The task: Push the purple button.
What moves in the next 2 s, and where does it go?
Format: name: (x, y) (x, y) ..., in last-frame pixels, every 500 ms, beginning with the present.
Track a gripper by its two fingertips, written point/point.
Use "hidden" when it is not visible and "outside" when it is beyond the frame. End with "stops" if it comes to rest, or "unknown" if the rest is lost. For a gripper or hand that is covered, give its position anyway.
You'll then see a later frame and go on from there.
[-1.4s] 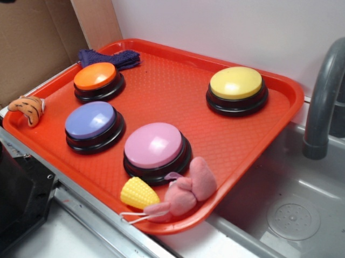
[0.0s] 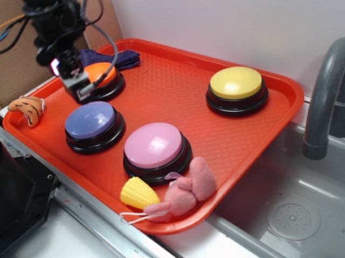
purple button: (95, 127) (92, 128) (89, 129) stops
robot's right gripper: (64, 74)/(85, 95) (78, 102)/(98, 120) (99, 103)/(119, 122) (72, 88)/(91, 107) (53, 75)/(72, 92)

